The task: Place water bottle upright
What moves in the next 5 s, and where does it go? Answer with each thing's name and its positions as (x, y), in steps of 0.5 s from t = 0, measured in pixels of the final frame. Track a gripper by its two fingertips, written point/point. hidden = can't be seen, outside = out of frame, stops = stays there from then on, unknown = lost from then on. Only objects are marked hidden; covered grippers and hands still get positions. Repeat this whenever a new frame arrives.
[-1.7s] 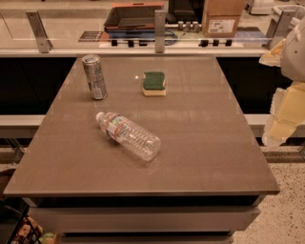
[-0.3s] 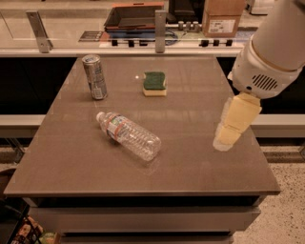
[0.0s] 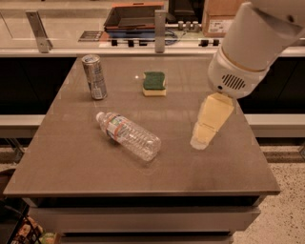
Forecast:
robot gripper with yellow fingers: (197, 146)/(213, 80) (167, 143)/(193, 83) (135, 145)/(174, 90) (113, 147)/(161, 96) (111, 145)/(160, 95) (108, 148)/(154, 100) (104, 155)/(151, 107) (100, 160)/(149, 112) (94, 160)/(146, 112) (90, 161)/(143, 112) (98, 158)/(139, 120)

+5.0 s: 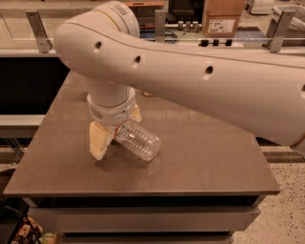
clear plastic water bottle: (130, 136) (124, 139) (122, 140) (123, 140) (128, 132) (135, 121) (138, 110) (138, 102) (132, 99) (122, 97) (116, 96)
robot gripper with yellow fingers: (98, 158)/(139, 120) (106, 152)/(132, 128) (110, 150)/(130, 131) (111, 150)/(131, 131) (117, 143)/(136, 124) (124, 132)/(141, 113) (126, 119)/(142, 102) (125, 110)/(141, 94) (119, 107)/(134, 89) (109, 105)/(127, 85) (103, 105)/(121, 84)

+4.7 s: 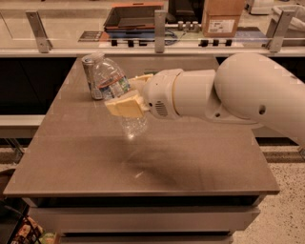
clear plastic water bottle: (119, 96) (114, 96) (109, 95) (106, 97) (108, 101) (111, 103) (112, 104) stops
robot gripper with yellow fingers: (106, 105)/(124, 83) (101, 105)/(120, 84) (96, 104)/(116, 85) (93, 106)/(114, 87) (95, 109)/(117, 91) (98, 112)/(119, 95) (100, 113)/(122, 96) (99, 113)/(121, 96) (99, 113)/(121, 96) (95, 120)/(126, 94) (91, 126)/(131, 91)

